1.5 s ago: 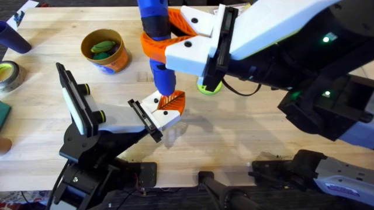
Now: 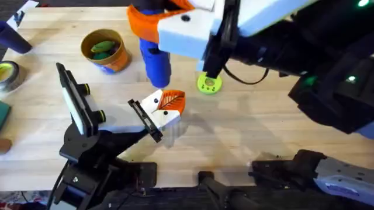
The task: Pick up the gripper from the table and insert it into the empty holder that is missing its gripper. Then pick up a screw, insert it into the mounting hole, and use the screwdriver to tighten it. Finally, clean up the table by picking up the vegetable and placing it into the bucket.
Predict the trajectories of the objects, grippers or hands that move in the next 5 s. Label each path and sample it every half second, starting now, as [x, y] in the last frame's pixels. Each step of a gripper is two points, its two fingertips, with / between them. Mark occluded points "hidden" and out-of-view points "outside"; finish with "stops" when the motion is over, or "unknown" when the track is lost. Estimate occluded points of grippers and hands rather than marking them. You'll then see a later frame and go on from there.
blue electric screwdriver: [151, 23] [145, 23] [137, 35] [133, 37] [132, 39] [132, 41] [131, 40] [131, 41] [135, 40] stops
robot's right gripper: [132, 4]/[132, 3] [124, 3]/[124, 2] [117, 16]/[117, 15] [114, 21]/[114, 20] [114, 26]/[114, 26] [115, 30]/[116, 29] [116, 30]/[117, 30] [112, 28]/[113, 27] [118, 27]/[118, 26] stops

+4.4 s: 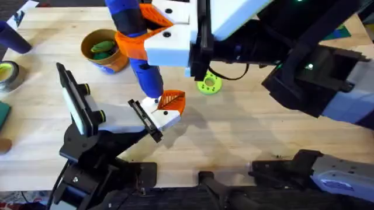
blue electric screwdriver: [134, 41] [134, 41] [134, 41] [134, 41] [133, 42] [132, 43] [132, 44] [132, 44] [141, 30] [186, 29] [235, 48]
robot's right gripper: [118, 29]/[118, 29] [117, 30]/[118, 29] [117, 29]/[117, 29] [117, 29]/[117, 29] [117, 32]/[117, 31] [116, 33]/[116, 32] [116, 35]/[117, 34] [117, 36]/[117, 35] [112, 7]/[113, 6] outside [227, 36]/[227, 36]

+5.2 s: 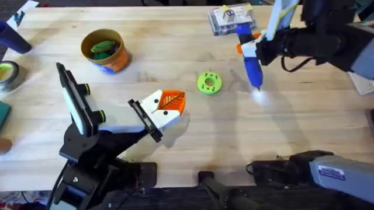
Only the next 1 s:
blue electric screwdriver: [250, 56] [242, 64] [236, 71]
robot's right gripper: [242, 44]/[242, 44] [228, 64]/[228, 63] [224, 81]/[224, 56]

